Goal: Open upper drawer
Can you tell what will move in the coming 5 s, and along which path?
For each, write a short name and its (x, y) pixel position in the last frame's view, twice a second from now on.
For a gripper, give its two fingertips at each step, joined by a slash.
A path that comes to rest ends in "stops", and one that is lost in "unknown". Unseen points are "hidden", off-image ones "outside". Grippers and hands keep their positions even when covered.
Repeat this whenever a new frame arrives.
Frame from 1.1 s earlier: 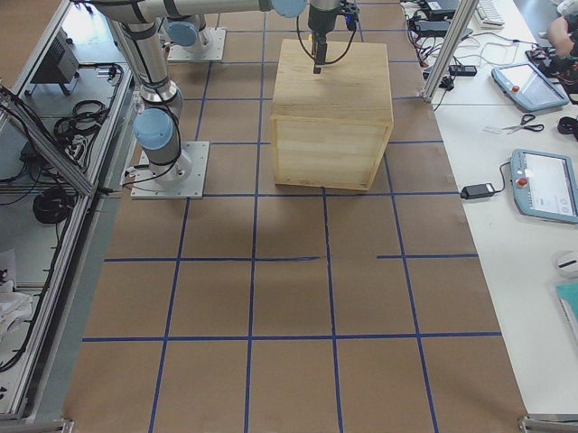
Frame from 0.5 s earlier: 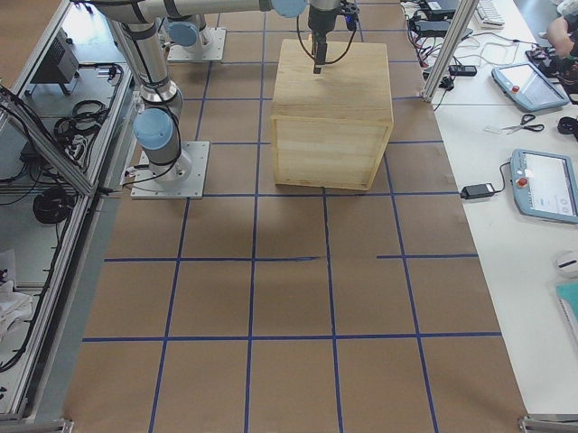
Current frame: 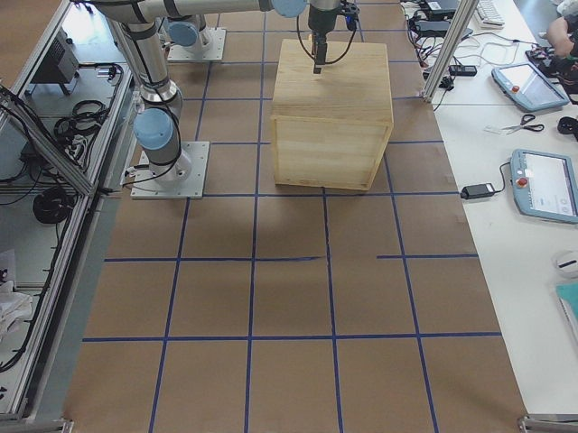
robot's left gripper: outside outside outside/(315, 1) (321, 24)/(327, 27) (324, 48)/(330, 51) (322, 54)/(328, 57) (322, 57)/(327, 60) (321, 61)/(324, 65) (321, 61)/(323, 66) (324, 57)/(325, 63) (328, 49)/(329, 54)

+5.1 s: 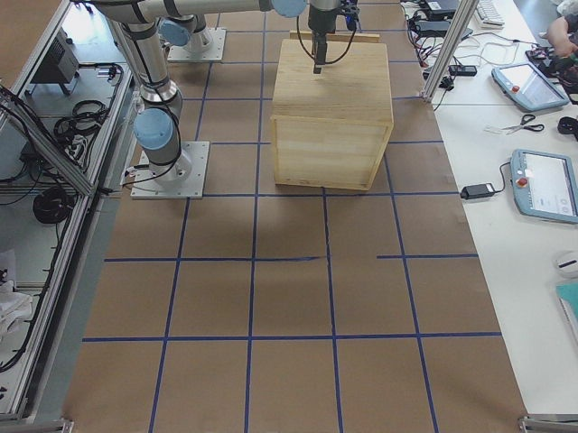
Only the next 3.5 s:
wooden upper drawer: (334, 54) (335, 47) (335, 41) (335, 37) stops
robot's left gripper: (329, 46)/(329, 51) (331, 36)/(332, 41) (332, 28)/(334, 32) (331, 23)/(334, 27) (326, 11)/(329, 15) outside outside outside

